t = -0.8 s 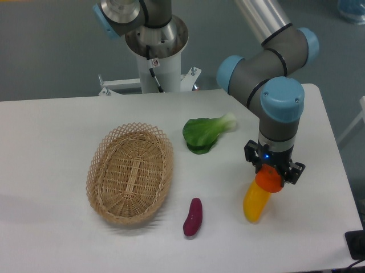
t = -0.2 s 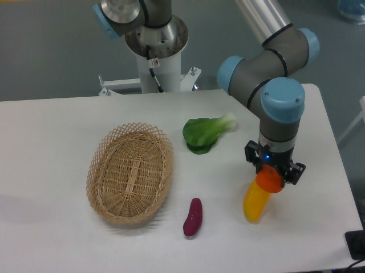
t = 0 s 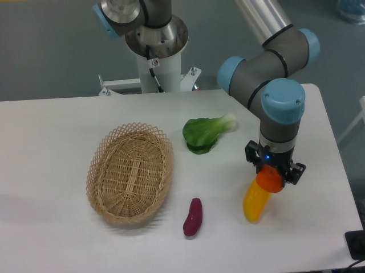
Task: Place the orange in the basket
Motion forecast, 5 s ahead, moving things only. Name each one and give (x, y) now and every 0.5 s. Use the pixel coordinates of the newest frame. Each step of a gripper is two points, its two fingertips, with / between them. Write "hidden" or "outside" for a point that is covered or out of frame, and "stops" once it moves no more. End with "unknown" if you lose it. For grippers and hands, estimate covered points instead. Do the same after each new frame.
orange: (270, 179) (252, 182) (231, 187) (192, 192) (152, 192) (130, 189) (126, 188) stops
gripper: (282, 183)/(263, 173) (275, 182)/(256, 173) (242, 190)/(224, 181) (207, 197)/(189, 187) (159, 197)/(144, 186) (138, 193)/(123, 179) (135, 191)/(114, 172) (170, 191)/(145, 175) (241, 183)/(210, 171) (291, 167)/(261, 152) (297, 168)/(266, 152)

